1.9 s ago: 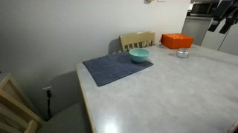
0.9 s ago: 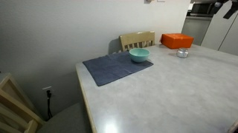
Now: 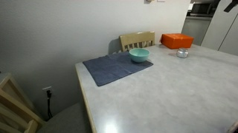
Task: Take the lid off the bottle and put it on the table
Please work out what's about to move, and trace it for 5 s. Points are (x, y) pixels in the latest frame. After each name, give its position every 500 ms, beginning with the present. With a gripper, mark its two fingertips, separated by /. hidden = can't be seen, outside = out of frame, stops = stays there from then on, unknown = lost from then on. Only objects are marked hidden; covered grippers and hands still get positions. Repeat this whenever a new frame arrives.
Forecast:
gripper: (225, 11)/(213, 6) (227, 1)/outside outside outside outside outside/(224, 4) (228, 4)/(213, 5) (221, 21)/(208, 23) (218, 19)/(205, 20) (204, 27)/(193, 28) (202, 32)/(192, 34)

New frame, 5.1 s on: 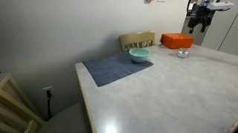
gripper: (202, 32)/(191, 34) (200, 36)/(190, 38) (198, 41)/(188, 43) (194, 45)/(186, 48) (192, 46)/(183, 49) (191, 45)/(183, 48) (191, 48)/(183, 50) (190, 51)/(183, 53) (189, 51)/(183, 53) (190, 49)/(182, 51) (189, 47)/(181, 49)

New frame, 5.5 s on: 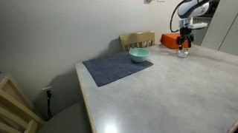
silver lid: (183, 50) (184, 50) (184, 50) (183, 49) (181, 48) (182, 51) (180, 56) (177, 61) (176, 60) stops
gripper: (189, 48)/(182, 50) (189, 50)/(182, 52) (188, 50)/(182, 52) (187, 49)/(181, 51) (185, 48)/(179, 50) (186, 52)/(181, 54) (184, 57)/(179, 59) (180, 60)/(176, 63) (179, 60)/(174, 63) (175, 57)/(169, 61) (174, 47)/(167, 53)

